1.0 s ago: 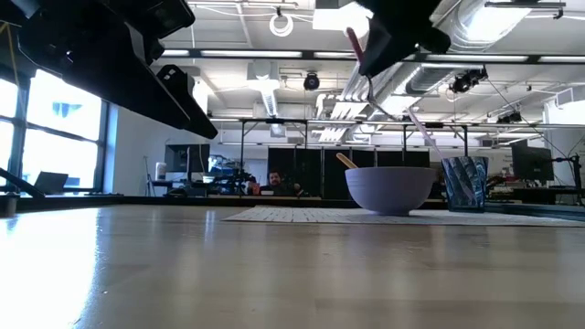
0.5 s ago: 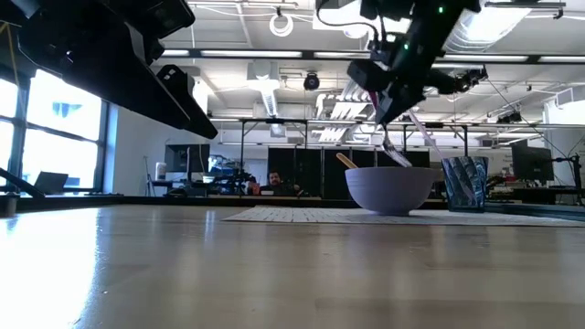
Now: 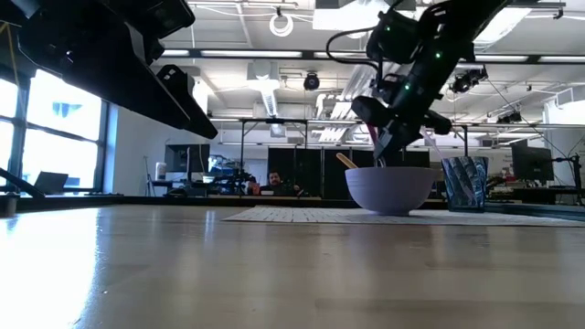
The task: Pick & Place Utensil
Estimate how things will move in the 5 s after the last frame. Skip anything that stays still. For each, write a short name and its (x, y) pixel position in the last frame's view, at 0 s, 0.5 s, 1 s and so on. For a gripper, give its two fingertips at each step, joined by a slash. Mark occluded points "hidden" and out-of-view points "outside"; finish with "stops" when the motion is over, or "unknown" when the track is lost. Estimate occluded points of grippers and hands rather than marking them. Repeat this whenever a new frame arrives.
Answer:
red-handled fork: (382, 164) (380, 173) (379, 179) stops
robot's left gripper: (215, 136)/(188, 125) (215, 136)/(188, 125) (215, 136)/(188, 125) (215, 136)/(188, 125) (215, 136)/(188, 125) (216, 134)/(190, 123) (244, 91)/(231, 69) (213, 61)/(215, 43) (168, 74)/(166, 50) (159, 109)/(156, 91) (159, 113)/(155, 95)
robot's right gripper: (377, 157)/(381, 157) (381, 167)/(389, 168) (360, 134)/(369, 137) (368, 32)/(365, 41) (420, 51)/(419, 52) (435, 53)/(435, 53) (449, 33)/(449, 33) (463, 66)/(463, 66) (466, 72)/(466, 72) (461, 90)/(461, 90) (454, 105)/(454, 105)

